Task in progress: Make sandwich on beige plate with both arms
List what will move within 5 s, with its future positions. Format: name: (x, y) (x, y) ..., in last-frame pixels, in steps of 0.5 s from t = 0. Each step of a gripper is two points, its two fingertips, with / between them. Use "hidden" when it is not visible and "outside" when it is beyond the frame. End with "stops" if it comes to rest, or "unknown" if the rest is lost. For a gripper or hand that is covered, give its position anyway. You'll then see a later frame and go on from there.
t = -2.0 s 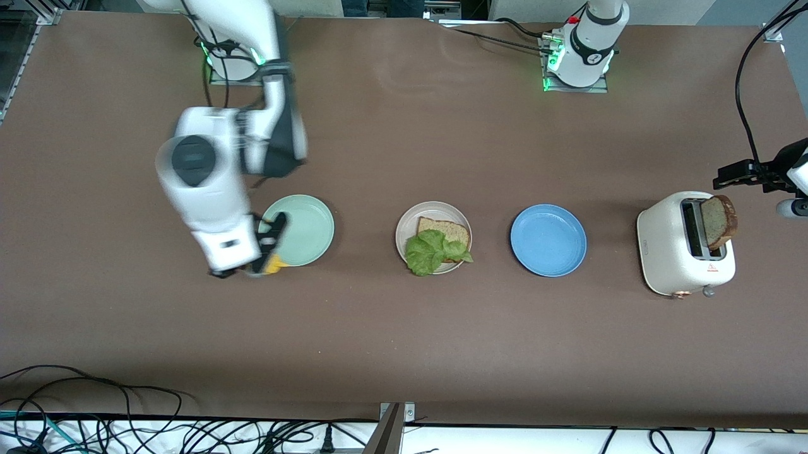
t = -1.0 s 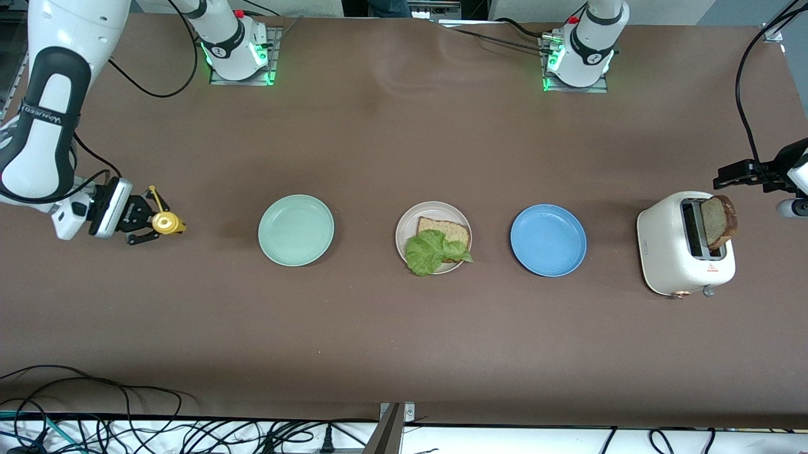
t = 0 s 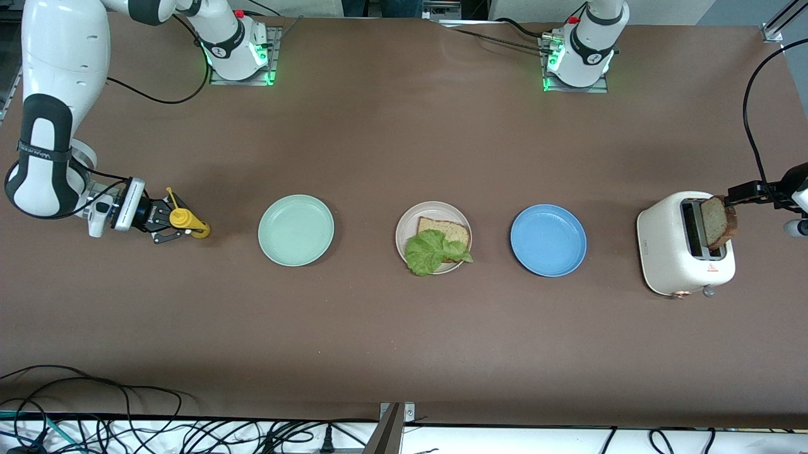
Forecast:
bread slice with brown crust: (716, 223) (716, 223) (714, 223) (721, 218) (728, 212) (669, 206) (582, 200) (500, 199) (455, 225) (441, 234) (438, 237)
robot's left gripper: (728, 203)/(773, 204) (716, 209)/(755, 210) (710, 217)/(726, 217) (726, 214)/(732, 214) (741, 203)/(745, 203) (732, 181)/(736, 182) (625, 179)/(629, 180) (508, 191)/(510, 193) (470, 224)/(471, 225) (455, 233)/(456, 234) (452, 233)/(457, 238)
robot's right gripper: (203, 230)/(204, 226) (211, 232)/(212, 229) (197, 242)/(204, 221) (160, 238)/(168, 216) (118, 247)/(125, 223) (88, 248)/(96, 228) (70, 242)/(83, 231) (54, 230)/(78, 226) (79, 215)/(120, 217) (94, 215)/(144, 215) (86, 226)/(130, 230)

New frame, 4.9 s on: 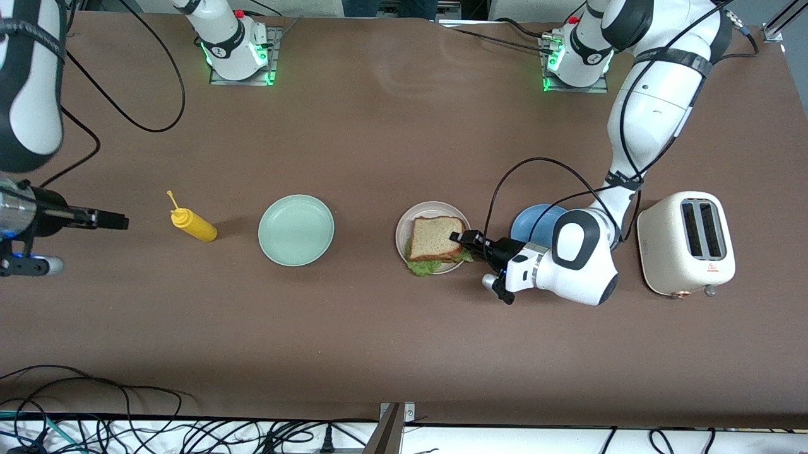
robot's left gripper: (451, 235)/(454, 238) (460, 229)/(473, 246) (476, 227)/(495, 246) (517, 213)/(551, 230) (580, 193)/(624, 206) (641, 155)/(693, 163) (651, 131)/(703, 137) (663, 134)/(715, 139) (666, 143)/(717, 148) stops
robot's right gripper: (78, 220)/(124, 224) (85, 240)/(128, 243) (70, 239)/(116, 242) (72, 239)/(117, 242) (64, 238)/(110, 242) (60, 230)/(105, 232) (59, 231)/(103, 233) (54, 230)/(99, 232) (43, 229)/(91, 232) stops

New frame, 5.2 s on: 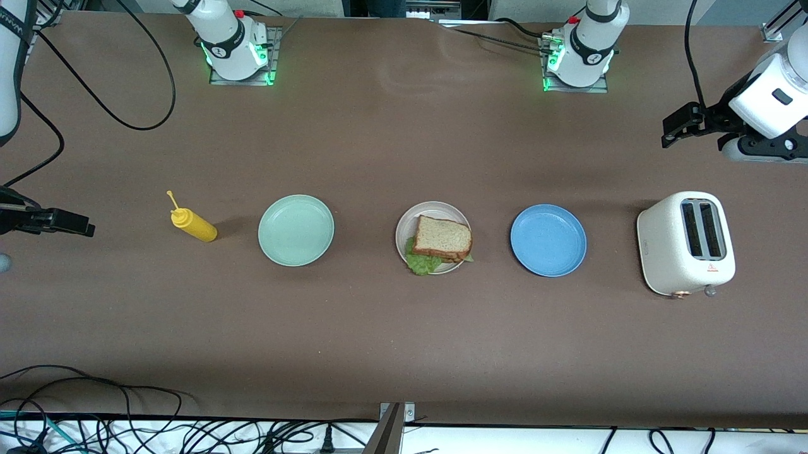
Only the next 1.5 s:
robot's right gripper: (41, 229)/(90, 232) (39, 229)/(88, 232) (40, 229)/(89, 232) (64, 229)/(109, 236)

